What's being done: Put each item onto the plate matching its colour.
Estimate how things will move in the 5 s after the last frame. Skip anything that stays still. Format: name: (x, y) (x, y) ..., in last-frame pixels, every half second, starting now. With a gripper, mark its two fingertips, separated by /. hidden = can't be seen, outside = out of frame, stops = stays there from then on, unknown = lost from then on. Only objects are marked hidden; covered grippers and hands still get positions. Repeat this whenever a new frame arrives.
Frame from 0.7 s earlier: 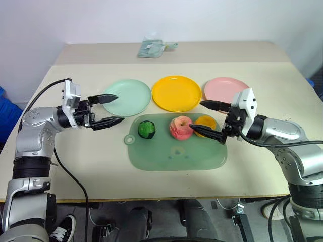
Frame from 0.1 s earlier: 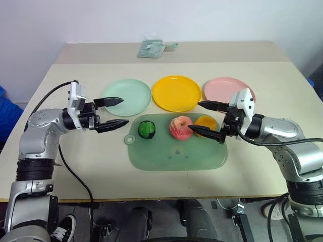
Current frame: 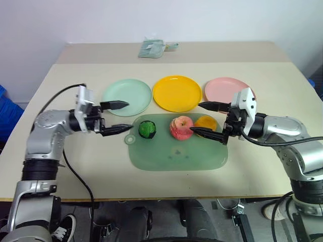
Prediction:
green and black toy fruit: (147, 130) (147, 130) (140, 113) (125, 80) (118, 90) (120, 91) (123, 93) stops
pink apple: (181, 128) (181, 128) (181, 128) (181, 128) (181, 128) (181, 123) (181, 118) (197, 93) (215, 91) (221, 94) (222, 97)
yellow-orange toy fruit: (204, 126) (204, 126) (204, 126) (204, 126) (204, 126) (204, 126) (204, 126) (204, 126) (204, 126) (204, 126) (197, 120)
left gripper: (130, 104)/(134, 126) (144, 116)/(146, 135) (144, 107)/(148, 120) (129, 75)/(139, 84) (139, 93)/(146, 111) (141, 102)/(147, 122) (144, 111)/(147, 133) (145, 102)/(151, 124) stops
right gripper: (198, 104)/(189, 128) (200, 102)/(191, 127) (202, 98)/(191, 123) (202, 94)/(190, 118) (196, 108)/(186, 131) (190, 107)/(181, 127) (184, 106)/(175, 124) (197, 78)/(183, 94) (209, 69)/(192, 85) (203, 100)/(194, 117) (196, 111)/(189, 128)

